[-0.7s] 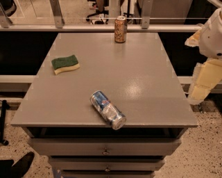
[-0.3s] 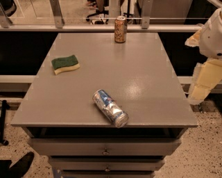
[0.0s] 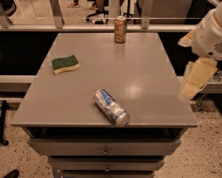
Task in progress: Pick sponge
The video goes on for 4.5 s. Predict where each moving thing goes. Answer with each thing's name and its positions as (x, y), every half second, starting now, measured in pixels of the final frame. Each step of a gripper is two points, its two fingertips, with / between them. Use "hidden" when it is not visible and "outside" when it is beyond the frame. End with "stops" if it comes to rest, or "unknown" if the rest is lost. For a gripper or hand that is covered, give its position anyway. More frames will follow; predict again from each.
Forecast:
green and yellow sponge: (66, 65) (66, 65) (66, 65) (66, 65) (66, 65) (66, 65) (66, 65) (66, 65) (66, 62) (66, 59)
robot gripper: (183, 98)/(180, 43) (142, 80)/(146, 35) (119, 72)/(125, 32) (104, 69)/(111, 32) (84, 64)/(93, 32) (67, 63)/(78, 34) (65, 69)/(76, 41) (65, 72)/(76, 46) (65, 67)/(73, 48) (65, 62)/(70, 49)

